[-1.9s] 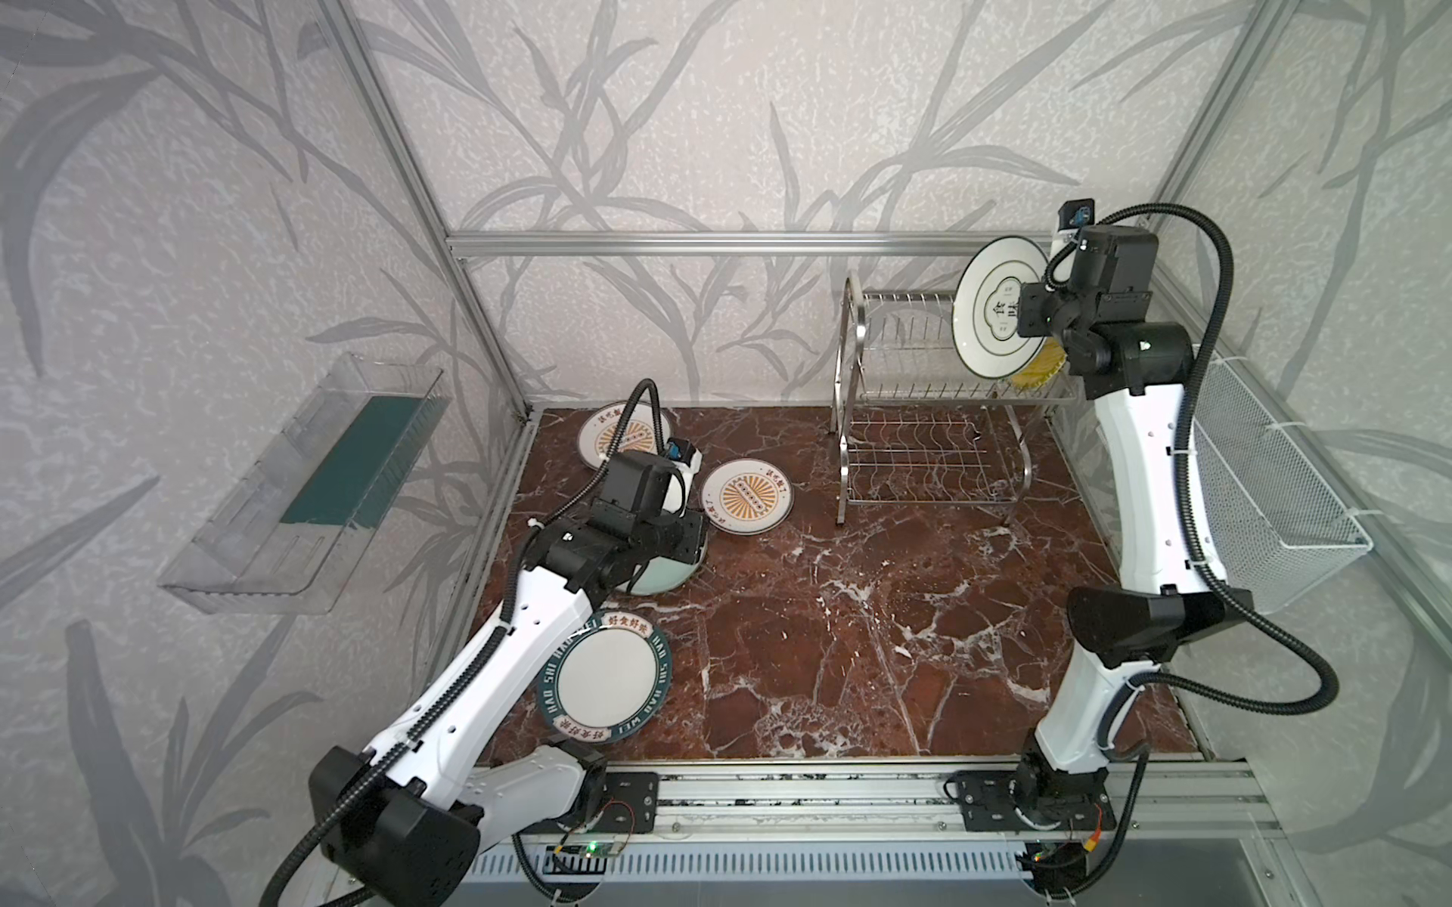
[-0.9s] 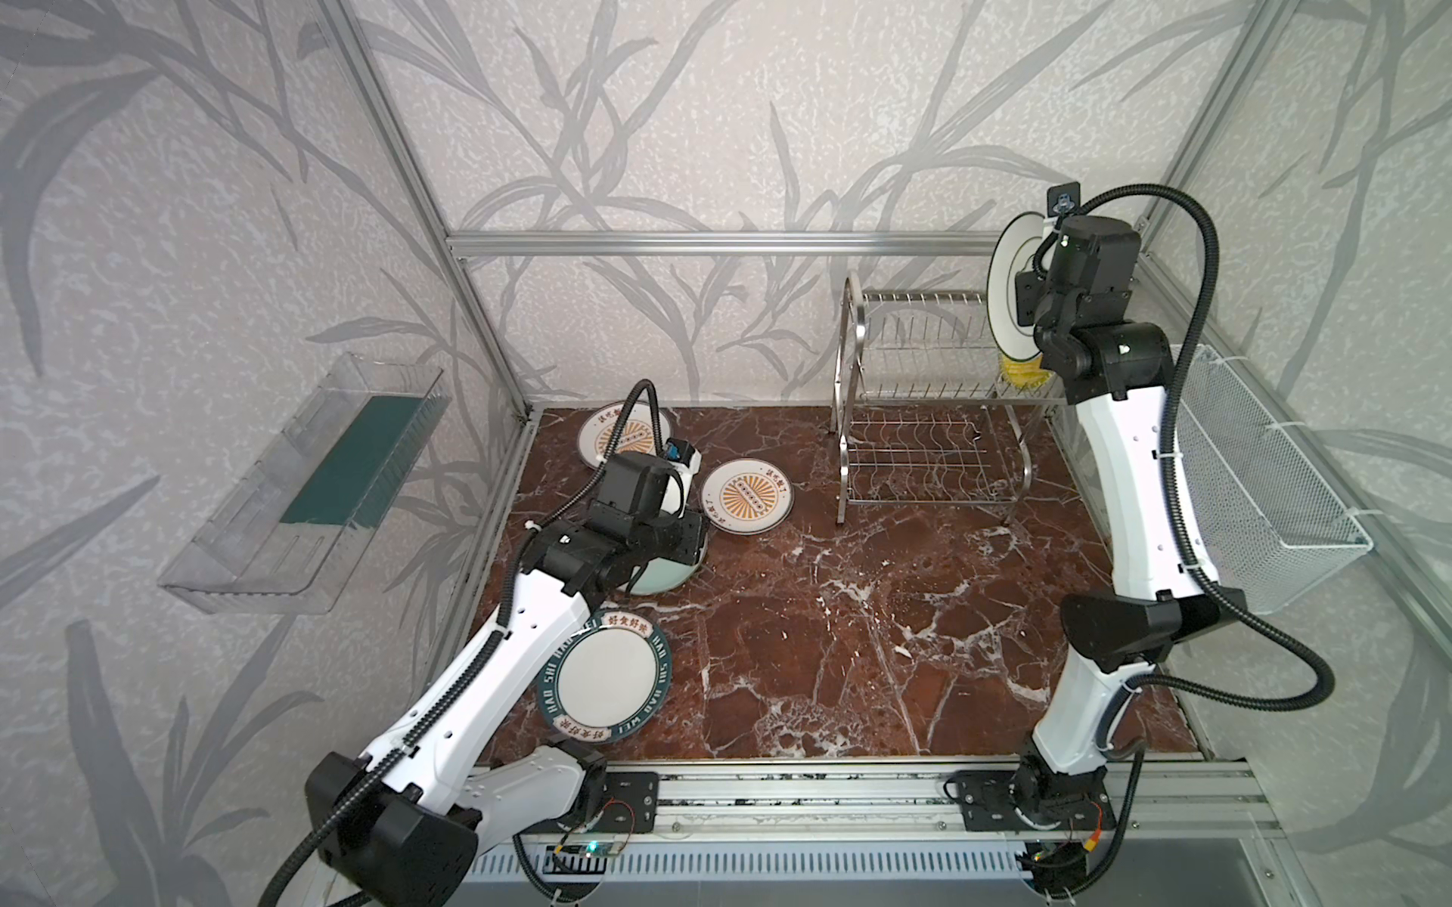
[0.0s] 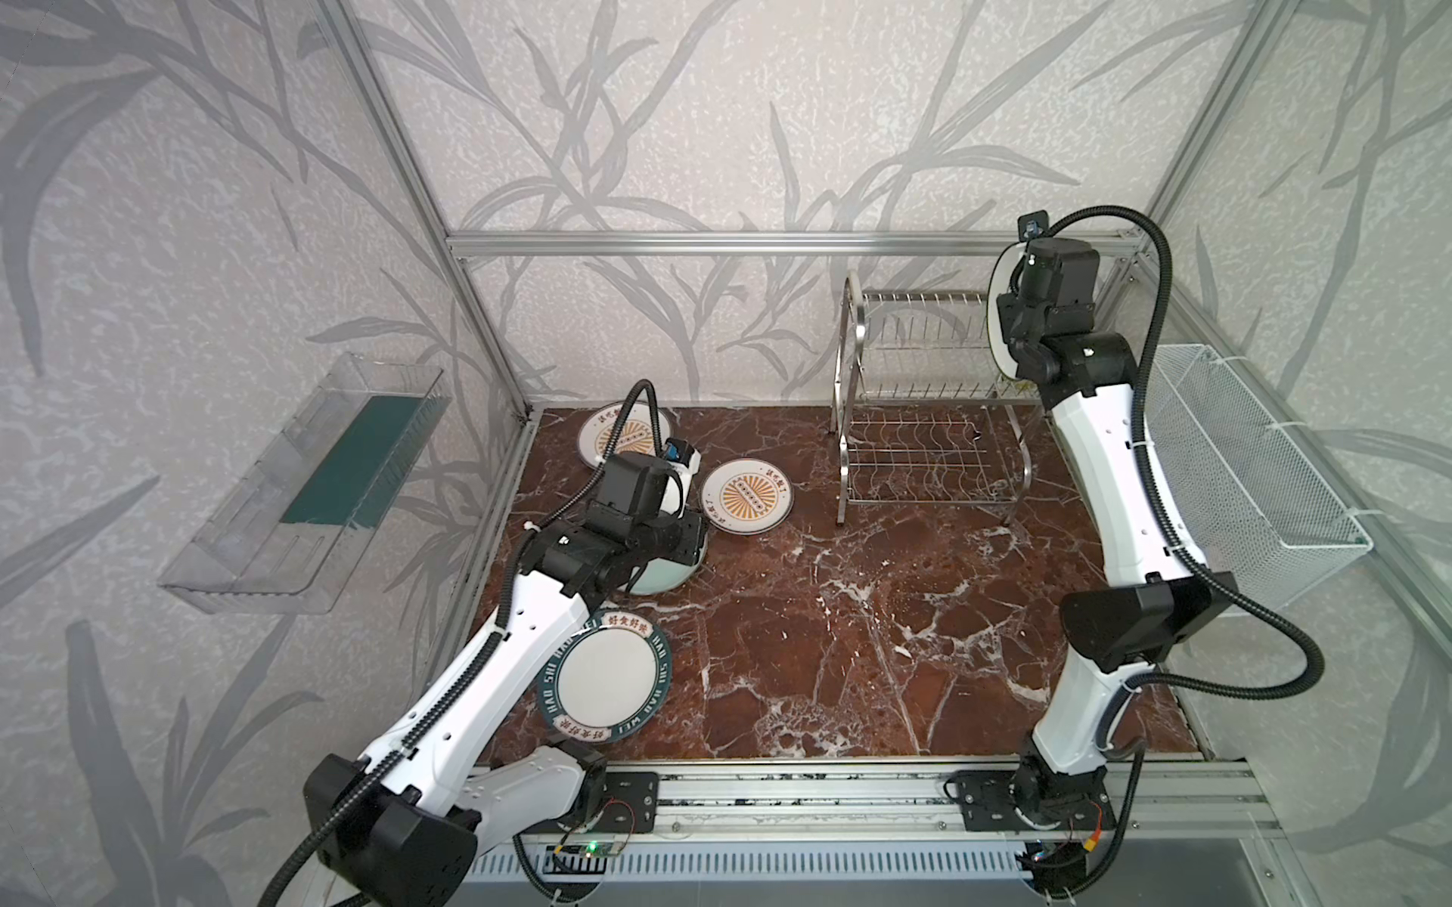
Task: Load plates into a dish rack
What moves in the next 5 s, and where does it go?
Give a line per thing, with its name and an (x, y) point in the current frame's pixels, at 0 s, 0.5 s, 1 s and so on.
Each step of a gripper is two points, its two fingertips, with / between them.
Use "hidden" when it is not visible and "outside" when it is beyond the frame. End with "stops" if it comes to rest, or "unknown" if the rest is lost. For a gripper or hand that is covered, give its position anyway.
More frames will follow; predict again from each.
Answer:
robot's left gripper: (690, 518)/(708, 523) (690, 518)/(708, 523) (690, 518)/(708, 523) (690, 518)/(708, 523) (690, 518)/(709, 523) (691, 518)/(710, 523) (692, 511)/(713, 516) (672, 494)/(697, 498) (678, 501)/(700, 502) (682, 517)/(702, 516) (674, 540)/(693, 538)
robot's right gripper: (1050, 289)/(1057, 288) (1048, 295)/(1054, 293) (1045, 301)/(1052, 300) (1041, 291)/(1065, 288) (1038, 267)/(1099, 257) (1011, 281)/(1085, 269) (994, 327)/(1065, 318) (953, 391)/(1021, 384) (923, 468)/(983, 463) (887, 529)/(943, 523) (881, 556)/(932, 554)

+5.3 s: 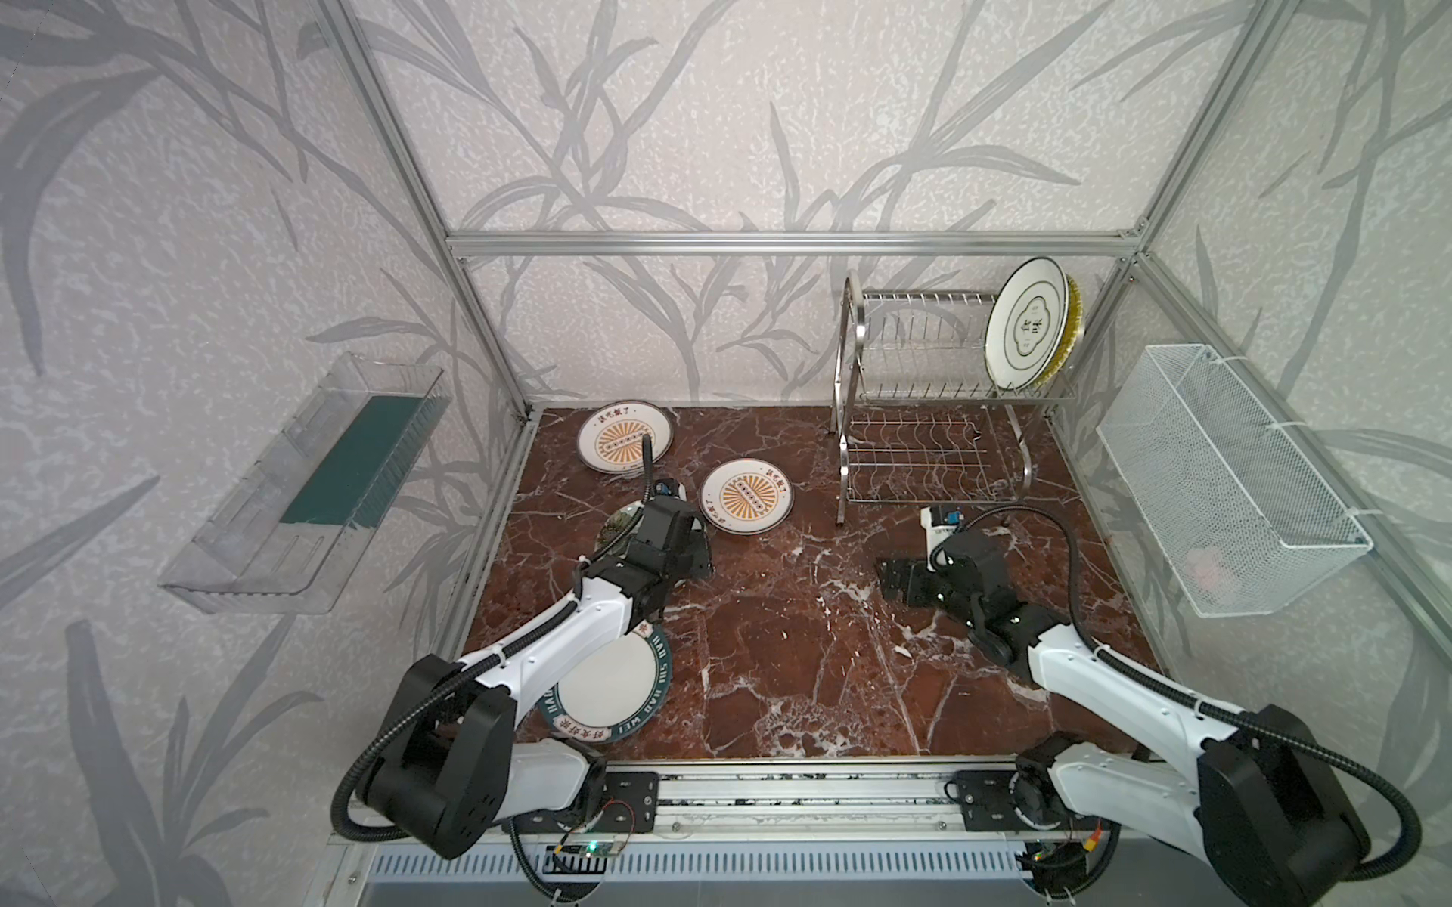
robot's left gripper: (683, 544)/(702, 541) (683, 539)/(701, 537) (684, 543)/(702, 541) (687, 549)/(705, 547) (710, 523)/(727, 522) (740, 498)/(756, 497) (749, 487)/(764, 486) (749, 480)/(764, 479) (743, 446)/(758, 446) (731, 439)/(745, 438) (723, 444)/(738, 443)

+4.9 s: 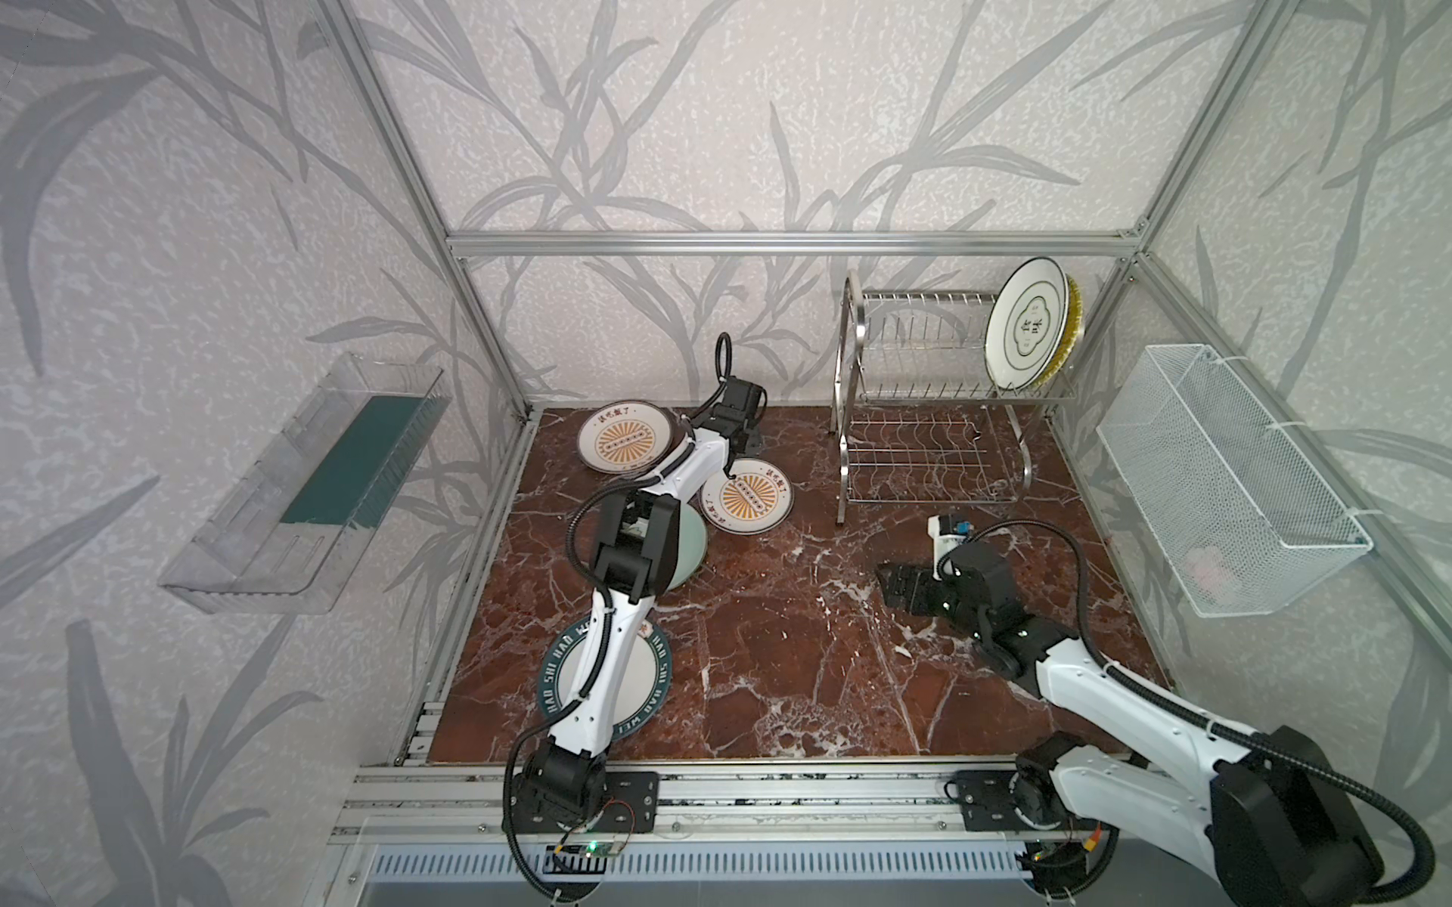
orange sunburst plate: (746, 497) (746, 497) (746, 497) (748, 499) (751, 507) (754, 522) (758, 546) (764, 574) (768, 588) stops
robot's left gripper: (726, 436)/(741, 435) (722, 447)/(736, 446) (725, 449)/(739, 448) (726, 451)/(740, 450) (725, 459)/(739, 458) (730, 471)/(745, 471) (733, 493)/(748, 494) (733, 519)/(748, 519) (739, 531)/(754, 532) (728, 517)/(743, 518) (705, 538)/(720, 540)
robot's right gripper: (878, 568)/(925, 571) (880, 568)/(927, 571) (881, 569)/(929, 572) (884, 566)/(931, 569) (885, 569)/(933, 572) (886, 569)/(934, 572) (888, 571)/(936, 574) (887, 574)/(935, 578) (875, 583)/(920, 588) (857, 591)/(898, 596) (824, 593)/(861, 596)

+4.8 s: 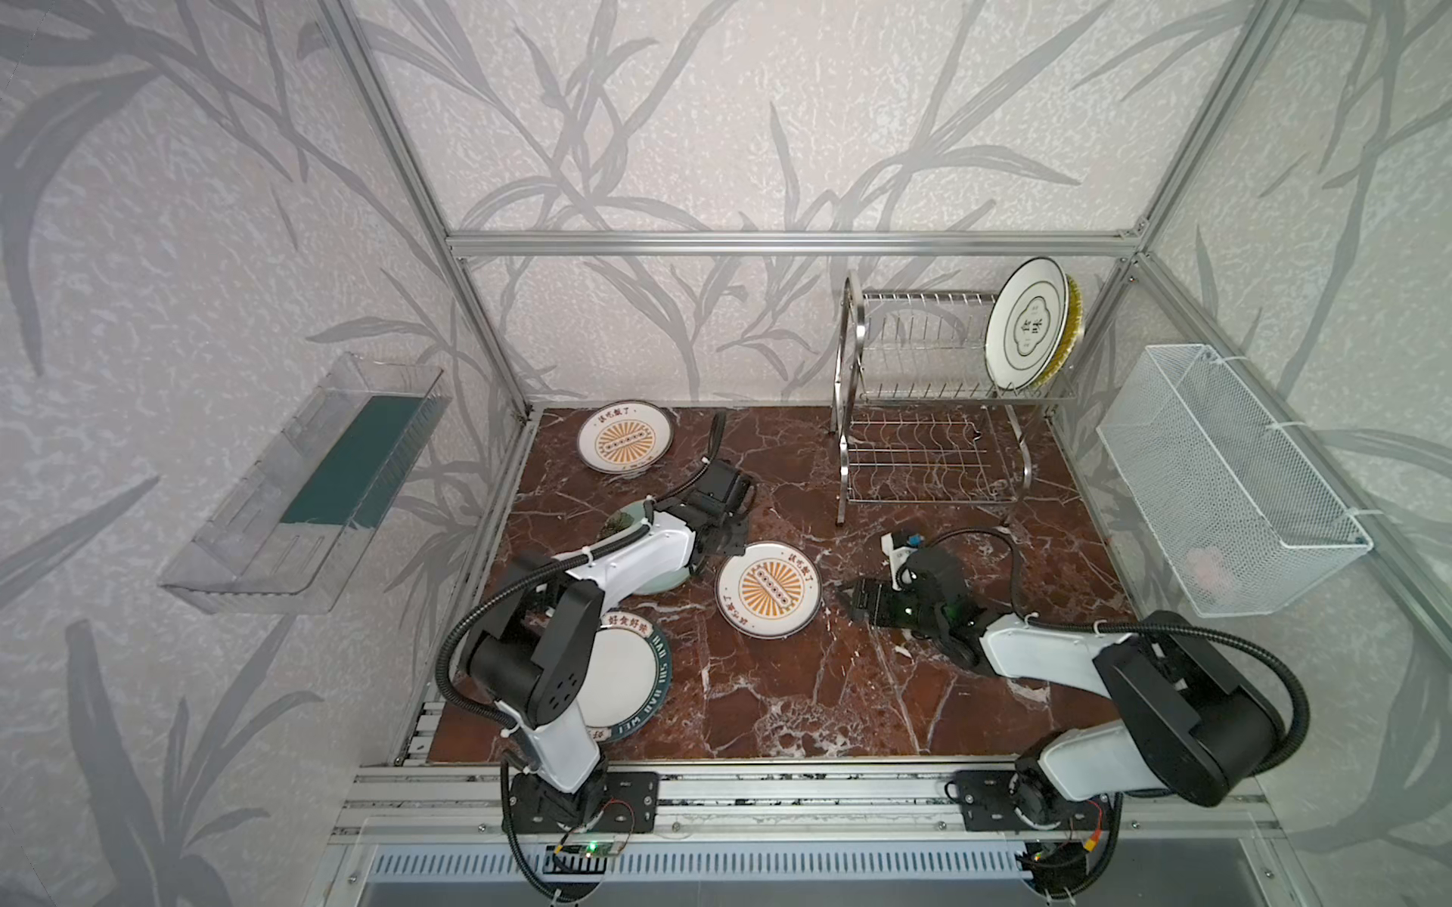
orange sunburst plate: (769, 590) (769, 590) (769, 590) (769, 590) (768, 590) (776, 585) (801, 574) (821, 563) (825, 561) (826, 557) (827, 550)
robot's left gripper: (714, 531)/(729, 532) (697, 547)/(712, 547) (700, 552)/(715, 552) (701, 550)/(716, 549) (702, 550)/(717, 550) (702, 552)/(716, 552) (719, 548)/(731, 548) (751, 541)/(760, 541) (766, 542)/(775, 542) (779, 556)/(786, 556) (786, 550)/(787, 550)
robot's right gripper: (836, 592)/(875, 596) (814, 589)/(843, 593) (801, 583)/(818, 589) (803, 579)/(814, 585) (808, 581)/(812, 584) (812, 581)/(814, 583) (846, 578)/(848, 580) (864, 557)/(866, 558) stops

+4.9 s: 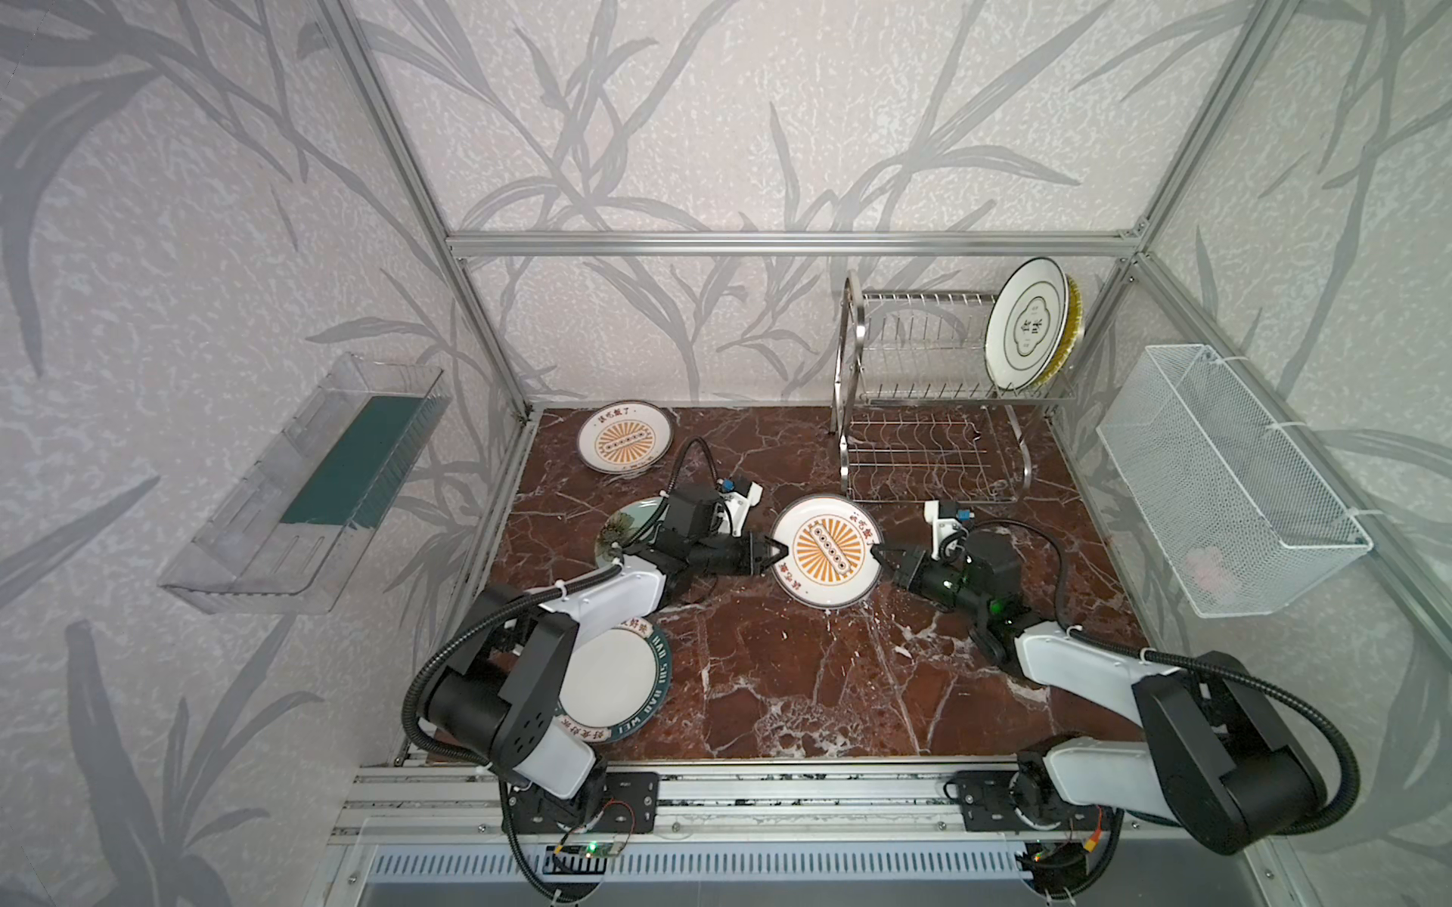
orange sunburst plate: (826, 551) (830, 546) (831, 545) (825, 540) (825, 540) (832, 536) (857, 499) (905, 441) (948, 383) (965, 347) (979, 313)
robot's left gripper: (786, 553)/(788, 553) (790, 546)/(790, 546) (792, 544)/(792, 544) (786, 539)/(786, 539) (780, 539)/(780, 539) (763, 540)/(770, 542) (738, 538)/(749, 540) (727, 517)/(738, 520) (727, 466)/(739, 469) stops
robot's right gripper: (871, 549)/(873, 550) (870, 550)/(875, 553) (852, 544)/(856, 547) (849, 537)/(850, 539) (850, 535)/(851, 536) (857, 534)/(859, 535) (882, 494)/(885, 494) (933, 435)/(937, 434) (981, 381)/(986, 380) (1003, 327)/(1010, 327) (1011, 302)/(1019, 302)

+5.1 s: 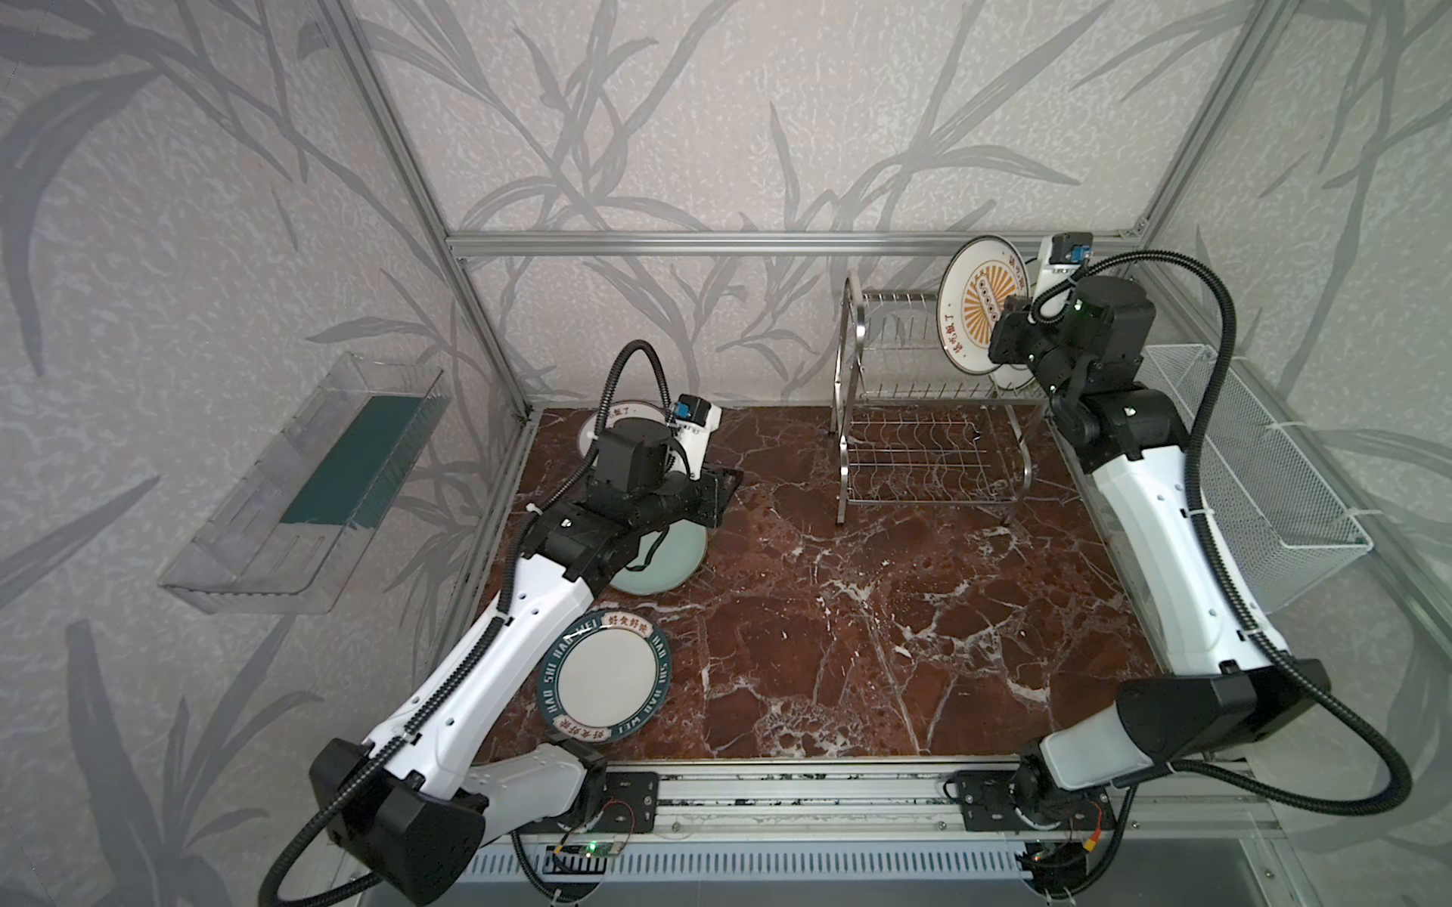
orange sunburst plate: (982, 304) (987, 312) (992, 319) (988, 327) stops
robot's right gripper: (1010, 300)/(1018, 300) (1013, 304)/(1021, 304) (1017, 309)/(1025, 309) (1010, 317)/(1017, 317) (1006, 321)/(1013, 321) (1001, 320)/(1009, 320) (994, 318)/(1013, 317) (978, 304)/(1039, 299) (979, 300)/(1057, 291) (981, 309)/(1060, 298) (979, 350)/(1056, 336)

